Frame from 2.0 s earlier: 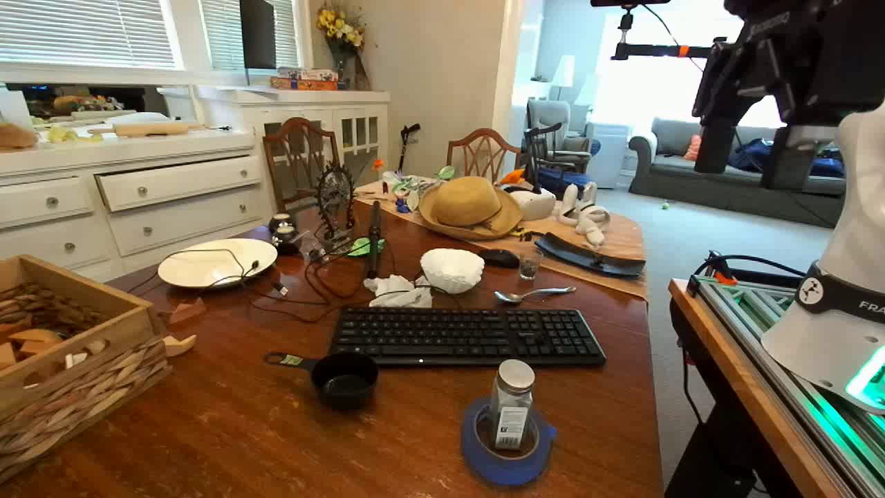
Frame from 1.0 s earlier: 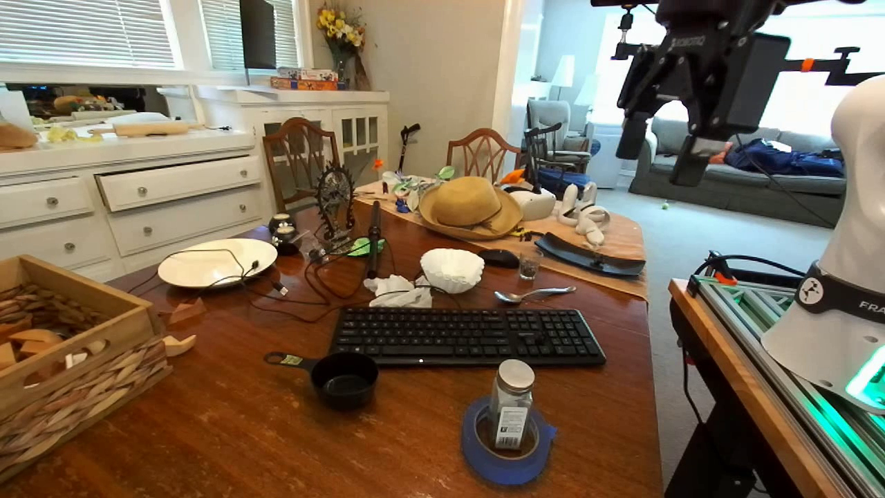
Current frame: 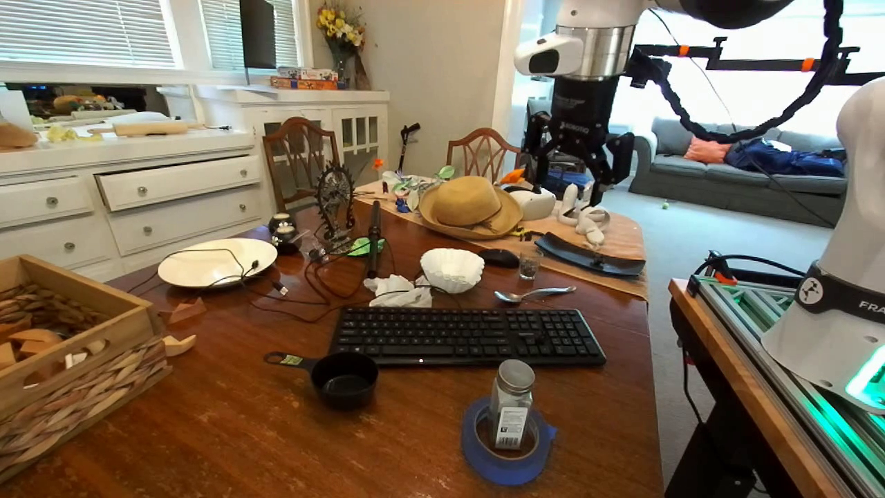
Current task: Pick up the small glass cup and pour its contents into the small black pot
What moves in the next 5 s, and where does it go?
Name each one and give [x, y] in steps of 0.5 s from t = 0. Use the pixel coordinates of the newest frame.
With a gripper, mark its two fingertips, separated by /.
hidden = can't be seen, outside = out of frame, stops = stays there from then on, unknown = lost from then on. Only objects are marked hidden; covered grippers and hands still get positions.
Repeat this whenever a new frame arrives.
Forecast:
gripper: [541, 184]/[590, 203] [535, 184]/[585, 204] [511, 198]/[559, 212] [509, 228]/[552, 234] [502, 229]/[544, 235] [513, 242]/[554, 245] [522, 256]/[563, 260] [528, 257]/[567, 262] [520, 260]/[559, 264] stops

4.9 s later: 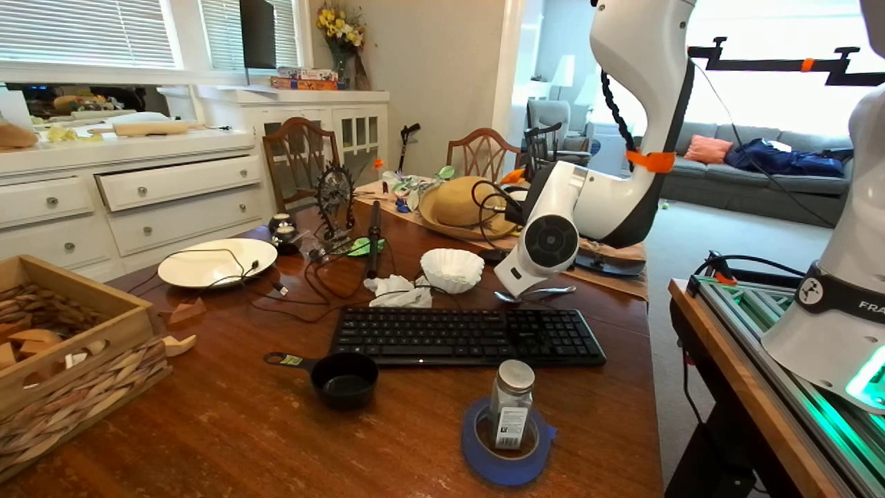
gripper: [514, 261]/[552, 265] [519, 267]/[557, 271] [523, 267]/[560, 272] [514, 265]/[551, 273] [518, 268]/[553, 275] [519, 269]/[553, 277] [517, 271]/[549, 276] [516, 267]/[541, 271] [518, 267]/[536, 270] [519, 273]/[538, 275] [535, 263]/[554, 269]

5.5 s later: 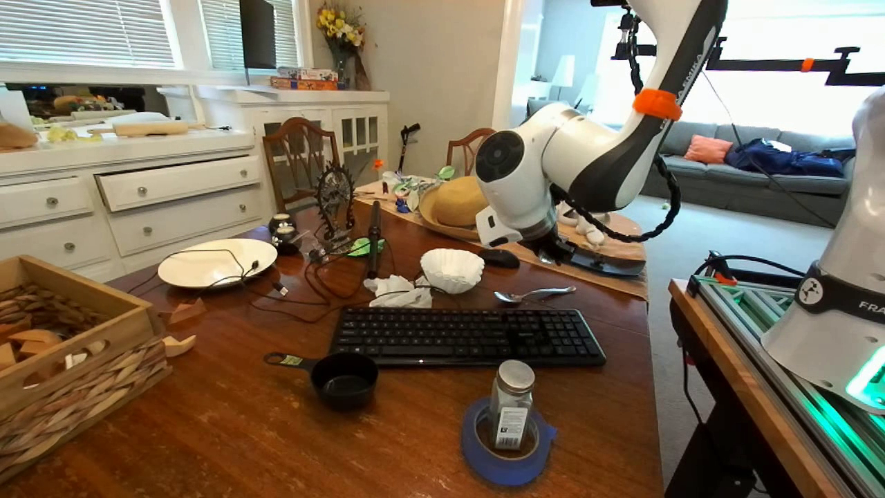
small glass cup: [546, 249] [526, 258] [507, 268] [481, 279] [433, 305] [415, 317] [396, 315] [349, 318] [318, 333] [305, 349] [286, 358]
gripper: [538, 252]/[557, 260] [535, 252]/[554, 259] [519, 256]/[539, 263] [470, 281]/[491, 291] [423, 305]/[442, 318] [402, 320]/[420, 334] [386, 315]/[404, 330] [337, 321]/[353, 339] [300, 336]/[315, 357] [285, 349]/[297, 374] [266, 361]/[273, 387]

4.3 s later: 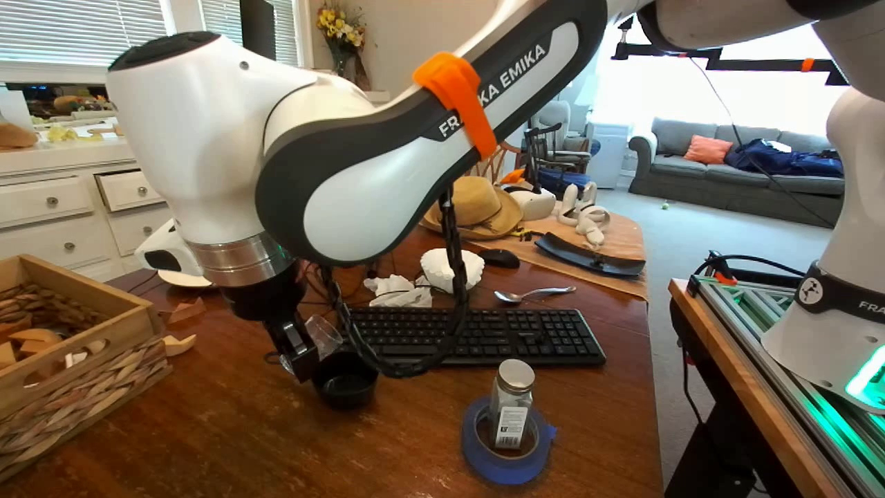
small glass cup: [311, 346] [292, 355] [282, 361] [300, 354] [315, 347] [312, 345] [310, 343] [324, 346] [327, 349] [316, 353] [309, 357]
gripper: [293, 349]/[307, 372] [268, 356]/[276, 382] [265, 361]/[270, 388] [272, 356]/[276, 382] [299, 344]/[304, 369] [298, 343]/[303, 368] [292, 341]/[295, 367] [305, 342]/[306, 369] [307, 344]/[310, 372] [296, 345]/[298, 376] [293, 354]/[294, 384]

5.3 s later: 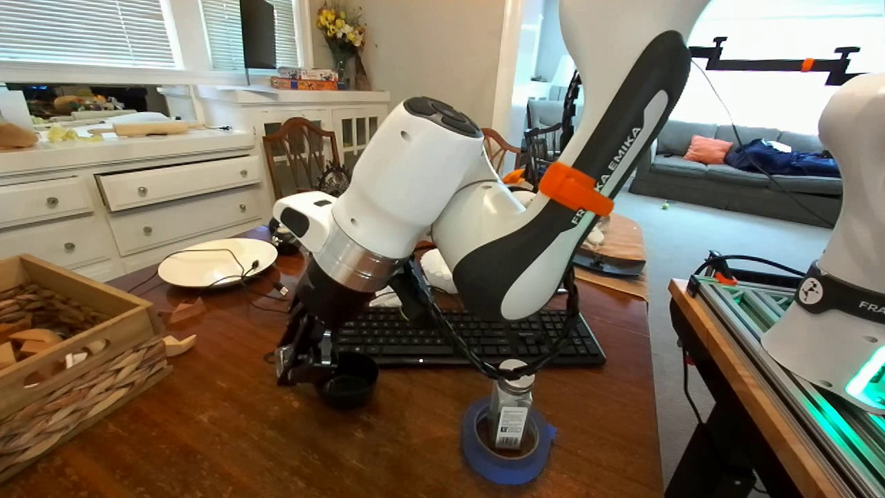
small glass cup: [306, 360] [300, 355] [300, 349] [306, 343] [310, 337] [312, 332] [316, 331] [326, 321] [333, 331] [327, 340] [325, 341]
gripper: [284, 352]/[286, 383] [277, 349]/[280, 378] [275, 341]/[278, 370] [284, 334]/[288, 363] [286, 329]/[291, 357] [288, 324]/[293, 352] [289, 324]/[294, 352] [301, 307]/[304, 333] [312, 322]/[315, 348] [304, 333]/[308, 361] [303, 332]/[307, 361]

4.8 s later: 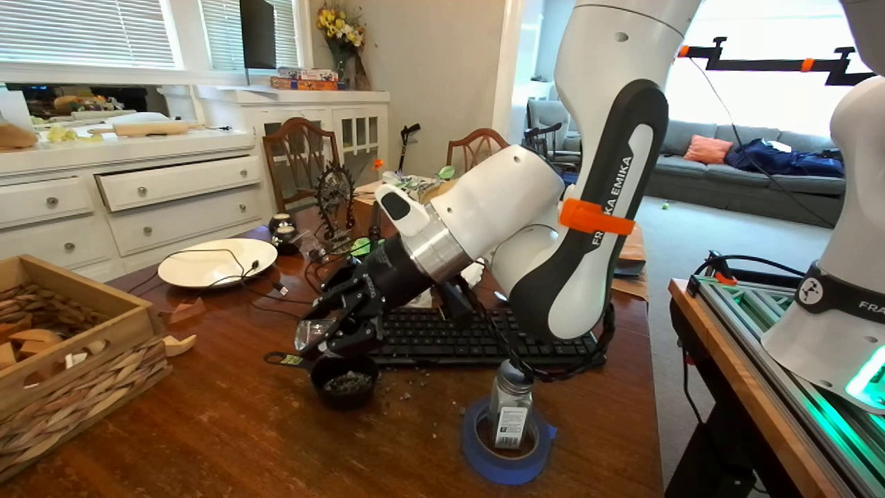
small glass cup: [324, 339] [329, 343] [353, 321] [389, 285] [412, 248] [460, 245] [503, 237] [531, 245] [520, 258] stops
gripper: [301, 329]/[305, 358] [305, 335]/[311, 363] [333, 318]/[345, 342] [377, 288]/[394, 305] [400, 253]/[421, 266] [447, 249]/[468, 257] [492, 240]/[512, 247] [516, 241]/[534, 249] [512, 260]/[529, 268] [513, 265]/[530, 273] [511, 255]/[528, 261]

